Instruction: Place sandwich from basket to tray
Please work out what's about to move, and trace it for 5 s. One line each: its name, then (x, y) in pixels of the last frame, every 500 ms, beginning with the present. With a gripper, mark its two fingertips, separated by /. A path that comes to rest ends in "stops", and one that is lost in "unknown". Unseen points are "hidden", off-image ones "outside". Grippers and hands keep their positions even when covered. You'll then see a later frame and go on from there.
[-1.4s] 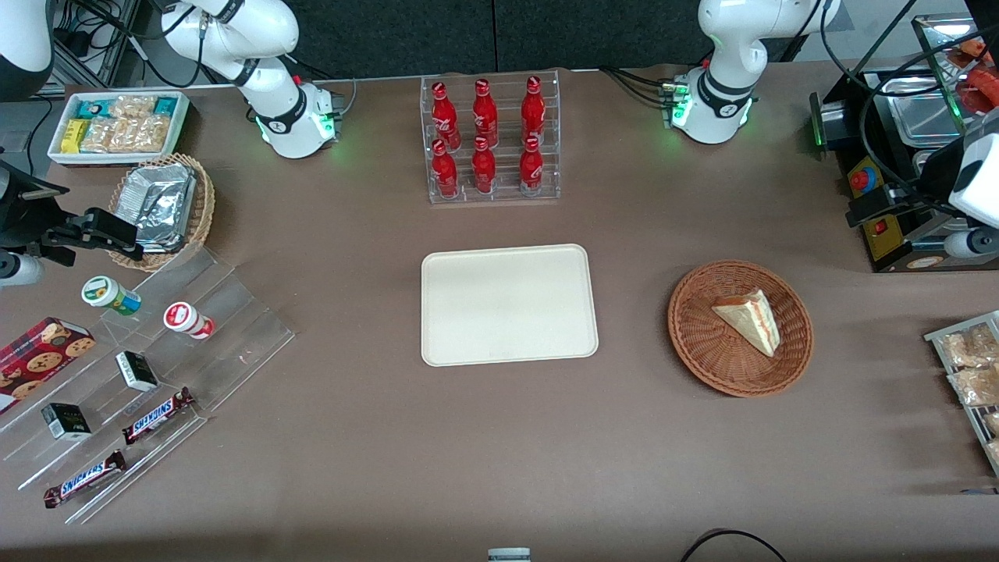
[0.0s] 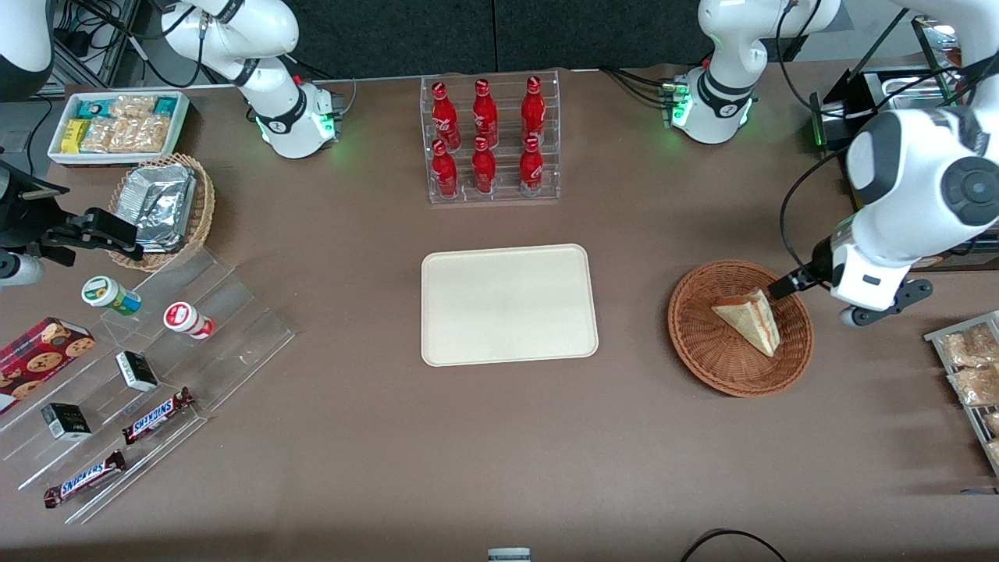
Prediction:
triangular sandwich: (751, 320) (751, 320) (751, 320) (751, 320) (751, 320) (748, 320) (708, 317) (613, 312) (562, 306) (522, 301) (513, 301)
gripper: (775, 294)/(818, 273) (758, 306)/(792, 279) (749, 315)/(779, 288) (745, 318)/(772, 290) (742, 318)/(762, 293) (745, 311)/(752, 302) (716, 299)/(722, 295) (611, 286)/(618, 284) (528, 284)/(535, 284) (512, 281)/(519, 281) (513, 283)/(520, 282)

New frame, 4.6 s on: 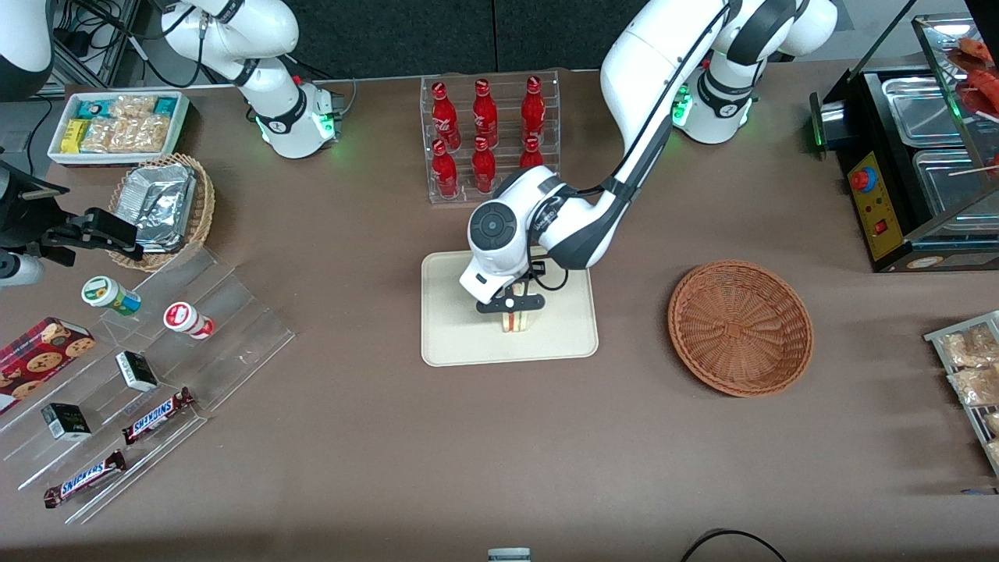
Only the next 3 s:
gripper: (513, 282)/(519, 282) (511, 283)/(522, 282) (496, 287)/(534, 281) (535, 314)/(579, 301) (605, 337)/(652, 324) (682, 317)/(734, 304) (754, 259)/(811, 251)

